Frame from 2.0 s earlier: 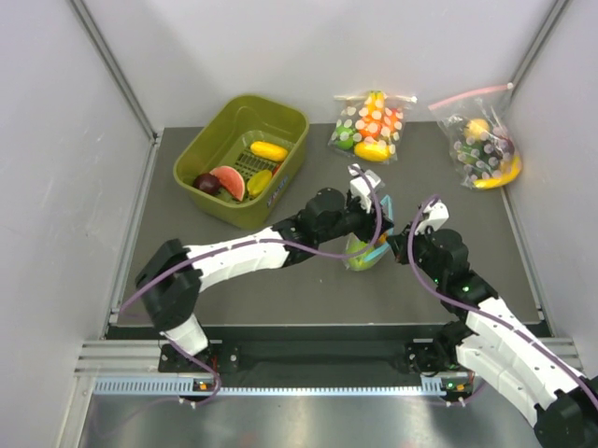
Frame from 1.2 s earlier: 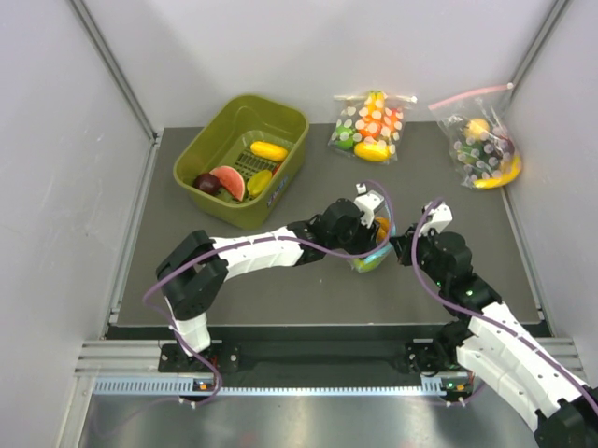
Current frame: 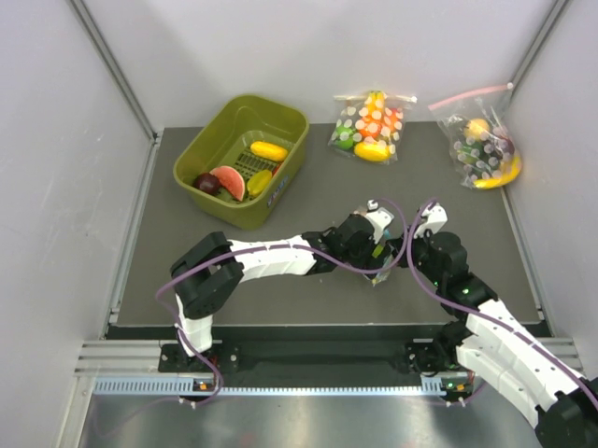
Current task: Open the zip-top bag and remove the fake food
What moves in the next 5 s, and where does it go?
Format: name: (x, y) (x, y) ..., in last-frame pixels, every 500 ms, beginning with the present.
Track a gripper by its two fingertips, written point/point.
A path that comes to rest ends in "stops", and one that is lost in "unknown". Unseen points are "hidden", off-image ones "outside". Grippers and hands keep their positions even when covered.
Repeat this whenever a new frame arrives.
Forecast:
clear zip-top bag with blue seal: (376, 246) (376, 247) (371, 249) (362, 250) stops
green toy apple: (377, 250) (377, 249) (372, 244) (368, 238) (373, 236) (341, 215) hidden (235, 195) (233, 195) stops
robot's left gripper: (357, 245)/(381, 265) (367, 247)/(385, 263) (360, 247)/(378, 262) (353, 233)/(374, 246) (362, 225)/(381, 237) (340, 215)/(354, 225) (237, 152)/(262, 150) (216, 157)/(249, 154) (261, 162)/(293, 169) (355, 210)/(375, 230) (366, 238)/(385, 254)

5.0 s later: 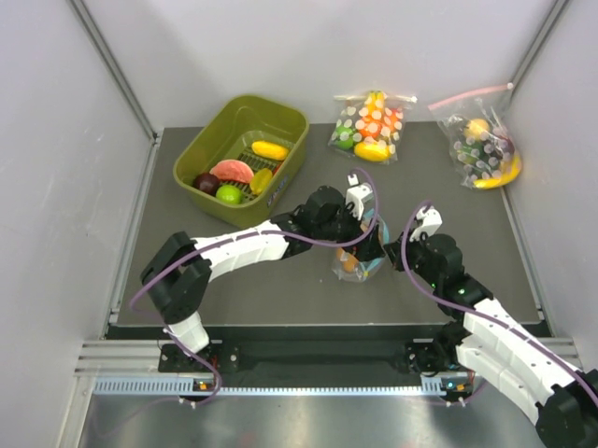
clear zip-top bag with blue seal: (360, 248) (360, 248) (361, 248) (361, 247) (360, 249) (360, 250) (360, 250) (359, 252) (358, 254) (356, 256) (354, 261)
knobbly orange toy food: (357, 249) (361, 249) (362, 249) (361, 248) (359, 250) (356, 253) (357, 253) (357, 254) (355, 256) (354, 258) (352, 265)
robot's left gripper: (366, 238)/(385, 254) (358, 229)/(380, 243) (357, 229)/(377, 242) (357, 235)/(373, 246) (350, 234)/(367, 247) (342, 234)/(363, 250) (348, 239)/(356, 245) (353, 242)/(357, 245) (340, 240)/(362, 258) (341, 244)/(354, 255) (350, 240)/(363, 251)

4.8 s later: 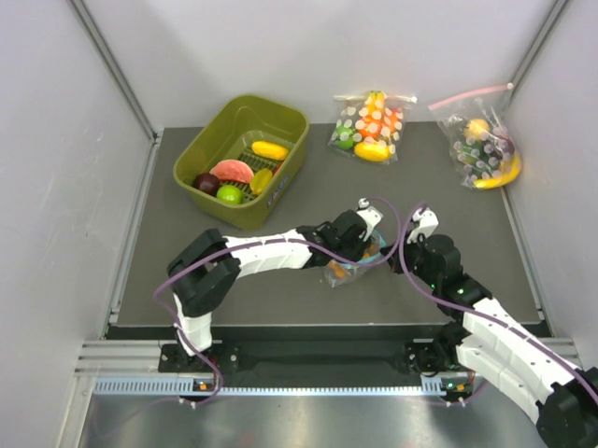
clear zip-top bag with blue seal: (354, 258) (354, 264) (352, 269) (358, 267) (364, 270) (365, 267) (363, 266) (360, 265) (358, 263) (355, 263) (351, 267)
knobbly orange toy food: (352, 259) (352, 271) (351, 275) (356, 271) (366, 268) (361, 264) (361, 255) (359, 251) (358, 249) (356, 252) (352, 258)
robot's left gripper: (344, 247)/(357, 258) (354, 248)/(360, 253) (356, 250)/(362, 255) (357, 260)/(371, 272) (358, 256)/(379, 276) (356, 261)/(362, 267) (353, 258)/(355, 260) (357, 257)/(358, 259) (351, 247)/(352, 248) (354, 248)/(356, 249) (350, 258)/(350, 260)
robot's right gripper: (382, 249)/(382, 249) (385, 245)/(385, 245) (386, 247)/(386, 247) (385, 242)/(385, 242) (389, 244)/(389, 244) (390, 241)/(390, 241) (389, 241)/(389, 241) (384, 239)/(384, 239) (380, 239)/(380, 239) (380, 243)/(381, 243) (380, 243)/(400, 241)

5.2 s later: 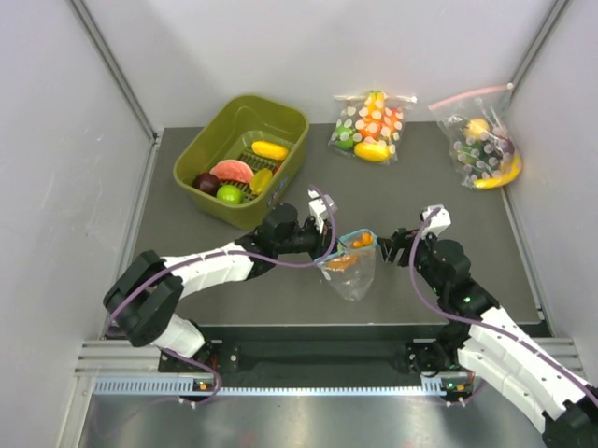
clear zip-top bag with blue seal: (349, 262) (342, 263) (334, 264) (327, 268) (325, 269) (324, 264) (322, 265) (320, 274) stops
knobbly orange toy food: (349, 254) (345, 255) (339, 256) (335, 259) (334, 259) (332, 255) (331, 257) (331, 266) stops
robot's left gripper: (347, 250)/(348, 251) (341, 246)/(341, 247) (337, 252)/(337, 253) (333, 256)/(333, 257) (330, 255)/(330, 256) (322, 250)/(323, 252) (321, 252)/(321, 253) (324, 264)/(323, 265) (325, 266)/(325, 267) (326, 271)/(326, 273) (324, 264)/(325, 266)
robot's right gripper: (379, 237)/(400, 233) (360, 253)/(380, 236) (361, 255)/(376, 238) (353, 268)/(359, 255) (358, 262)/(358, 261) (360, 256)/(360, 255) (366, 251)/(366, 251) (362, 263)/(369, 249) (355, 276)/(356, 264) (352, 272)/(352, 271) (357, 262)/(357, 262)

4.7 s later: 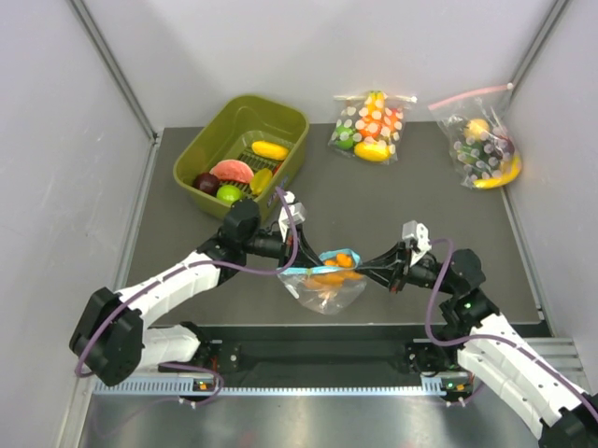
clear zip-top bag with blue seal: (323, 280) (320, 274) (320, 274) (320, 252) (324, 248) (322, 247) (320, 244) (320, 239) (319, 236) (320, 236) (324, 239)
knobbly orange toy food: (332, 272) (331, 265) (331, 264) (325, 244) (326, 239) (326, 238) (325, 234) (324, 229) (323, 232) (322, 234) hidden
small beige toy food: (326, 292) (320, 288) (318, 289) (311, 267) (318, 262) (312, 261) (307, 257) (306, 250) (303, 243) (305, 243) (311, 248)
robot's left gripper: (326, 269)/(326, 271) (324, 263)/(324, 265) (322, 263)/(322, 264) (319, 243)/(320, 244) (323, 236)/(325, 236) (324, 237)/(326, 238) (320, 235)/(322, 236) (319, 228)/(321, 228) (314, 224)/(315, 224) (314, 221)/(314, 221) (343, 238)/(344, 238)
robot's right gripper: (354, 266)/(354, 266) (357, 261)/(357, 261) (359, 260)/(360, 258) (351, 271)/(361, 250) (327, 275)/(338, 253) (316, 261)/(327, 243) (318, 251)/(318, 250) (323, 247)/(323, 247) (321, 258)/(321, 257) (321, 265)/(321, 265) (325, 266)/(327, 264)

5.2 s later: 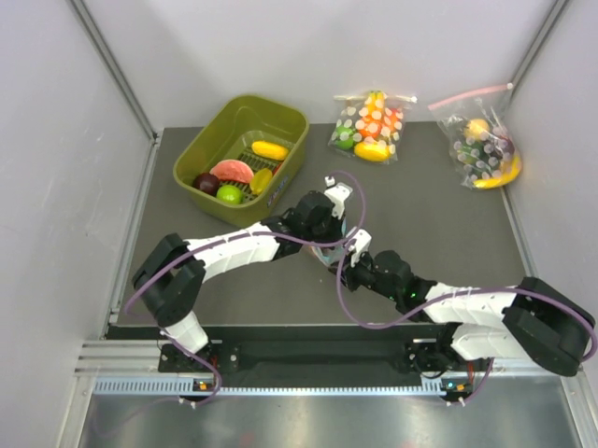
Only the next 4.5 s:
clear zip-top bag with blue seal: (326, 240) (328, 239) (329, 239) (325, 240) (317, 248) (317, 249) (316, 251) (316, 251) (318, 249) (322, 252)
knobbly orange toy food: hidden hidden hidden hidden (314, 244) (316, 246) (316, 246) (310, 240) (278, 211) (222, 164)
robot's left gripper: (339, 235)/(341, 236) (325, 224)/(337, 231) (324, 223)/(340, 233) (328, 226)/(329, 226) (324, 232)/(324, 232) (325, 237)/(326, 237) (323, 237)/(323, 237) (320, 236)/(320, 237) (293, 201)/(293, 201) (220, 153)/(220, 153)
robot's right gripper: (328, 267)/(330, 265) (330, 265)/(331, 263) (329, 265)/(331, 263) (333, 265)/(341, 257) (344, 248)/(353, 241) (331, 244)/(338, 237) (327, 246)/(335, 240) (330, 236)/(330, 236) (335, 236)/(335, 236) (339, 236)/(339, 236)

